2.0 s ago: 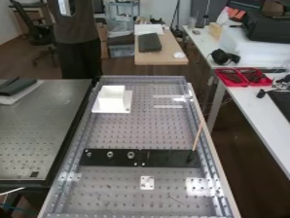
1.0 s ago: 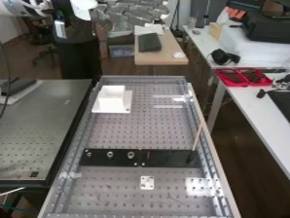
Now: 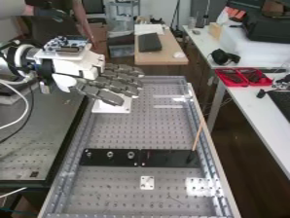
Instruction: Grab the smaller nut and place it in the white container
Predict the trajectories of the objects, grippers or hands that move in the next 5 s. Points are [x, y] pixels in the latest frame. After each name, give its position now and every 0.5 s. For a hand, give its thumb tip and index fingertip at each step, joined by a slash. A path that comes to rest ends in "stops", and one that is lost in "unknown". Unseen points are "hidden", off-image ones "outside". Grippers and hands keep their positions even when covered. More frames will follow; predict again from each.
five-fingered robot hand: [111, 75]/[143, 73] [93, 104]/[119, 104] [84, 125]/[104, 125] [81, 140]/[96, 136] [85, 146]/[97, 142] [87, 149]/[97, 145] [87, 150]/[97, 147] [87, 151]/[96, 149] [87, 152]/[96, 151] [87, 153]/[94, 153] [87, 153]/[93, 153]
human hand in black glove on the left: [67, 14]/[74, 19] [55, 27]/[63, 32] [54, 34]/[62, 39] [53, 38]/[62, 44] [56, 42]/[65, 47] [58, 45]/[66, 49] [58, 45]/[66, 50] stops
bare human hand on the right: [92, 42]/[95, 49] [85, 46]/[89, 53] [83, 46]/[87, 53] [82, 46]/[86, 53] [82, 47]/[86, 54] [82, 48]/[86, 55] stops

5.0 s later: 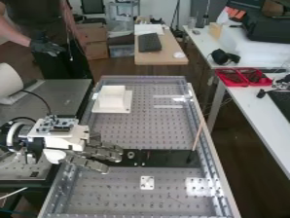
five-fingered robot hand: [87, 153]/[93, 153] [87, 153]/[93, 153] [87, 154]/[92, 154] [87, 155]/[92, 155] [87, 155]/[92, 155] [87, 154]/[92, 154] [87, 153]/[92, 153] [89, 143]/[94, 143] [93, 123]/[98, 123] [101, 101]/[105, 100] [104, 87]/[109, 87]
human hand in black glove on the left: [59, 47]/[66, 51] [59, 47]/[66, 51] [59, 47]/[67, 51] [59, 47]/[67, 51] [59, 47]/[67, 51] [59, 47]/[67, 51] [60, 47]/[67, 51] [60, 40]/[67, 43] [64, 32]/[70, 34] [72, 26]/[78, 28] [77, 24]/[84, 25]

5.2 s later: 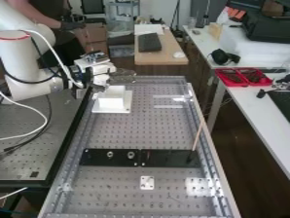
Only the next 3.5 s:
five-fingered robot hand: [105, 85]/[109, 84] [107, 88]/[115, 86] [113, 82]/[131, 76] [122, 51]/[149, 44] [125, 44]/[156, 36] [126, 43]/[157, 35] stops
human hand in black glove on the left: [79, 24]/[86, 26] [79, 24]/[86, 26] [74, 16]/[82, 18] [63, 0]/[72, 4] outside outside outside outside
bare human hand on the right: [86, 46]/[91, 53] [85, 44]/[90, 52] [97, 44]/[102, 49] [131, 41]/[139, 38] outside outside outside outside

